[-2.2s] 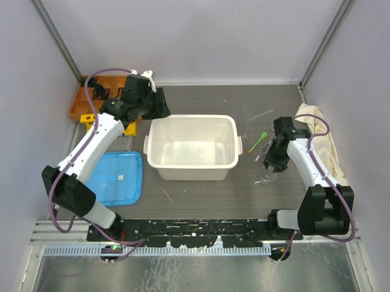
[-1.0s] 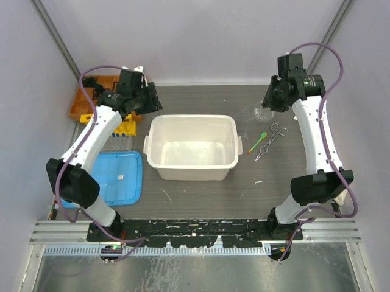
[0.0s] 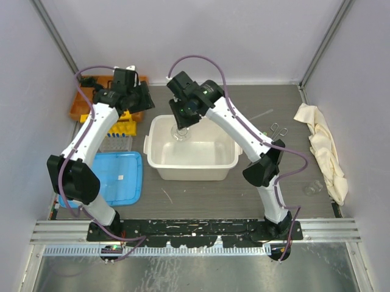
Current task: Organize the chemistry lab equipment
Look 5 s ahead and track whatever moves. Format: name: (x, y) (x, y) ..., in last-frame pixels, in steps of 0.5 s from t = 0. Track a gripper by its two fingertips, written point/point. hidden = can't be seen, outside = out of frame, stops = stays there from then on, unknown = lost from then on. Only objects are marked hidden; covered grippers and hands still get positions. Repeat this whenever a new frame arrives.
clear glass flask: (180, 131) (176, 138) (175, 143) (174, 147) stops
robot's left gripper: (144, 109)/(153, 106) (135, 117)/(146, 113) (134, 118)/(144, 115) (132, 119)/(142, 116) (129, 122)/(140, 118) (130, 122)/(140, 119) (130, 122)/(140, 119) (130, 122)/(140, 119) (132, 123)/(143, 119) (139, 107)/(148, 104) (143, 106)/(152, 102)
robot's right gripper: (181, 128)/(186, 126) (174, 134)/(179, 132) (173, 143)/(178, 141) (172, 143)/(176, 141) (171, 145)/(176, 142) (171, 145)/(176, 142) (171, 145)/(176, 142) (169, 145)/(176, 141) (171, 127)/(179, 123) (254, 103)/(264, 105) (285, 157)/(294, 163)

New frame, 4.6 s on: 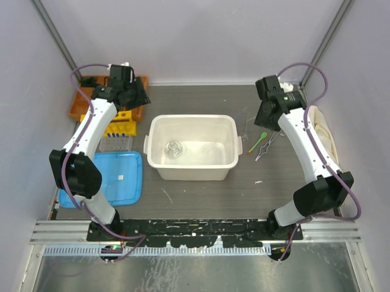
robot's right gripper: (263, 125)/(273, 129) (289, 168)/(297, 175) (301, 174)/(309, 181) (312, 178)/(319, 185) (309, 181)/(315, 189) (307, 179)/(313, 186) (313, 176)/(319, 183) (314, 177)/(320, 184) (311, 178)/(317, 184) (312, 180)/(314, 182) (306, 155)/(308, 157)

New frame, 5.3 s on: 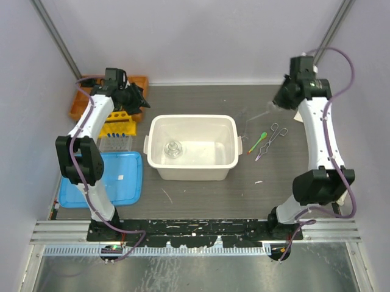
small glass jar: (274, 106) (205, 94) (188, 124) (194, 142) (194, 143) (194, 143) (195, 144) (196, 148) stops
robot's left gripper: (142, 111)/(149, 106) (137, 113)/(144, 108) (135, 116)/(143, 111) (135, 117)/(143, 113) (134, 118)/(142, 113) (133, 119)/(140, 114) stops
robot's right gripper: (275, 104)/(278, 105) (206, 92)/(208, 92) (189, 121)/(192, 120) (193, 139)/(196, 138) (188, 143)/(190, 142) (189, 142)/(191, 140) (193, 143)/(195, 142) (193, 145)/(195, 144) (191, 146)/(196, 143) (185, 135)/(191, 132) (220, 97)/(227, 97)

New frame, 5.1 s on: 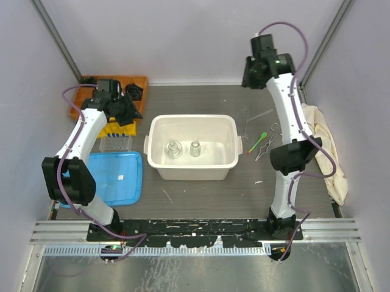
graduated cylinder with blue base: (238, 118) (238, 118) (238, 118) (237, 117) (236, 117) (236, 117) (236, 117) (236, 117) (235, 103) stops
robot's left gripper: (133, 122)/(141, 117) (134, 118)/(141, 114) (134, 116)/(142, 111) (133, 117)/(141, 113) (133, 118)/(141, 113) (134, 116)/(142, 112) (135, 116)/(143, 111) (136, 115)/(143, 111) (137, 118)/(144, 114) (139, 118)/(146, 114) (171, 97)/(180, 95)
robot's right gripper: (243, 87)/(249, 88) (242, 92)/(249, 94) (241, 107)/(248, 109) (246, 111)/(253, 113) (244, 104)/(250, 107) (242, 105)/(248, 109) (242, 108)/(247, 110) (241, 108)/(245, 110) (244, 85)/(248, 86) (242, 78)/(247, 78) (244, 79)/(249, 79)

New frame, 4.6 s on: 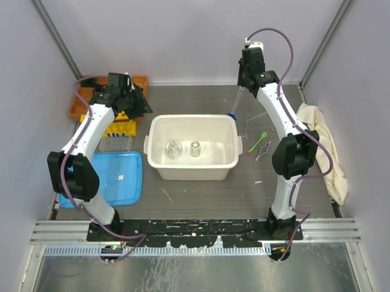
graduated cylinder with blue base: (236, 104) (236, 101) (232, 88) (226, 92) (222, 94) (220, 96) (215, 103) (212, 110) (212, 118) stops
robot's left gripper: (144, 115)/(152, 111) (179, 92)/(188, 91) (198, 89)/(207, 89) (211, 86)/(220, 87) (217, 96)/(225, 98) (221, 104)/(226, 105) (217, 109)/(221, 110) (204, 114)/(207, 116) (208, 123)/(211, 127) stops
robot's right gripper: (243, 80)/(248, 80) (244, 77)/(249, 77) (243, 59)/(249, 60) (236, 63)/(242, 64) (229, 65)/(235, 65) (230, 66)/(236, 66) (230, 68)/(239, 69) (228, 81)/(238, 83) (217, 86)/(225, 88) (220, 91)/(228, 94) (222, 95)/(229, 97)

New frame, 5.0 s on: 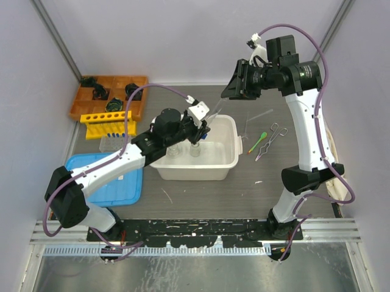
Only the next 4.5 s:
graduated cylinder with blue base: (211, 119) (212, 119) (212, 119) (213, 119) (215, 124) (220, 137) (223, 130) (222, 133) (218, 138) (218, 141)
robot's left gripper: (207, 125)/(210, 128) (208, 125)/(211, 129) (209, 123)/(212, 127) (207, 119)/(214, 127) (204, 112)/(216, 123) (181, 89)/(197, 93) (165, 93)/(179, 92) (158, 98)/(170, 94) (157, 100)/(168, 96) (158, 104)/(168, 100)
robot's right gripper: (222, 96)/(229, 97) (221, 98)/(228, 100) (221, 100)/(226, 101) (221, 100)/(226, 101) (223, 103)/(228, 103) (223, 119)/(228, 119) (225, 116)/(231, 115) (222, 120)/(228, 119) (219, 126)/(224, 125) (218, 128)/(223, 127)

